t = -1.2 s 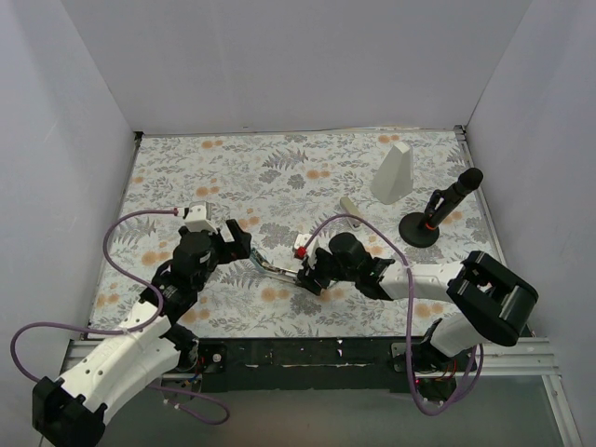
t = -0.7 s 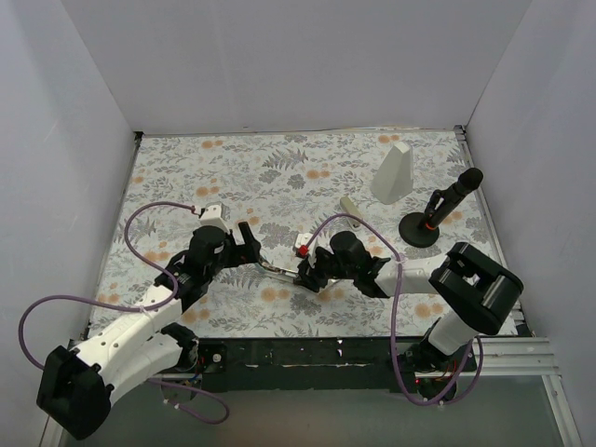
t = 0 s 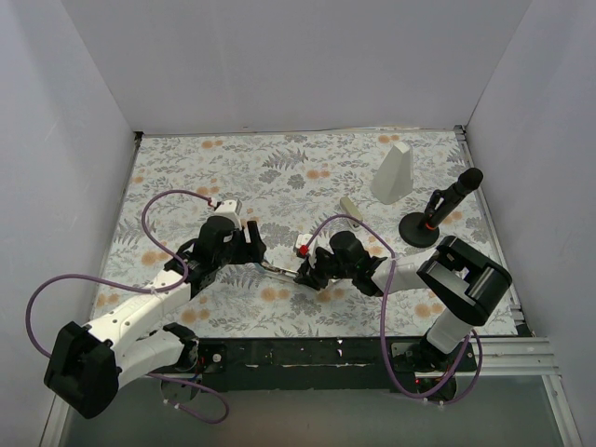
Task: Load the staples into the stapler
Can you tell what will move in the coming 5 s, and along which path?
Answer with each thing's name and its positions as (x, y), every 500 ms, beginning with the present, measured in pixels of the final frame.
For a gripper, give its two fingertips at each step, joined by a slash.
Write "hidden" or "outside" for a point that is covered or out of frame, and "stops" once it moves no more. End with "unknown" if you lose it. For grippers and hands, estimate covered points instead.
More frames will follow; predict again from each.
light blue stapler: (277, 273) (278, 274) (279, 275) (280, 277) hidden hidden hidden (279, 284) stops
robot's left gripper: (242, 247)/(264, 246) (253, 253)/(270, 253) (265, 255)/(275, 256) (274, 255)/(284, 256) (278, 259)/(289, 261) (281, 269)/(299, 270) (278, 277)/(300, 278) (253, 269)/(279, 269) (245, 246)/(279, 254) (236, 214)/(273, 221) (202, 208)/(242, 210)
robot's right gripper: (294, 280)/(296, 273) (295, 278)/(295, 275) (294, 278)/(295, 275) (295, 279)/(295, 276) (295, 279)/(296, 276) (294, 283)/(295, 280) (292, 290)/(293, 281) (288, 270)/(293, 254) (289, 279)/(296, 266) (289, 279)/(296, 266) (279, 282)/(284, 262)

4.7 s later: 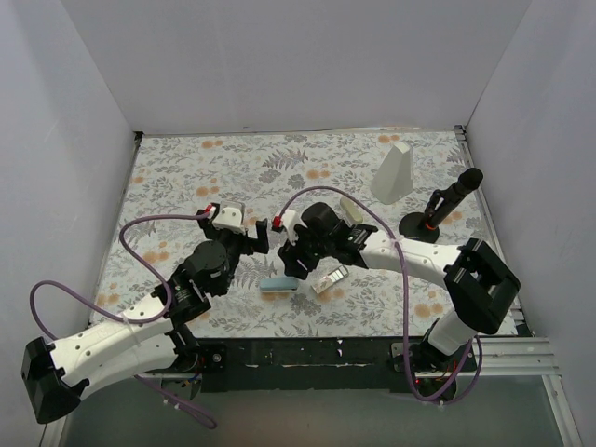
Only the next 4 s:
light blue stapler: (278, 285) (279, 284) (294, 260) (318, 235) (336, 220) stops
robot's left gripper: (227, 210)/(265, 218) (192, 207)/(233, 206) (193, 207)/(233, 207) (192, 207)/(232, 206) (186, 206)/(222, 200) (172, 215)/(206, 213) (167, 218)/(202, 221) (170, 218)/(205, 223) unknown
robot's right gripper: (285, 273)/(293, 257) (281, 293)/(285, 274) (285, 279)/(287, 270) (330, 234)/(335, 227) (330, 224)/(344, 214) (368, 207)/(396, 197) (407, 225)/(440, 220) (418, 225)/(452, 222) unknown

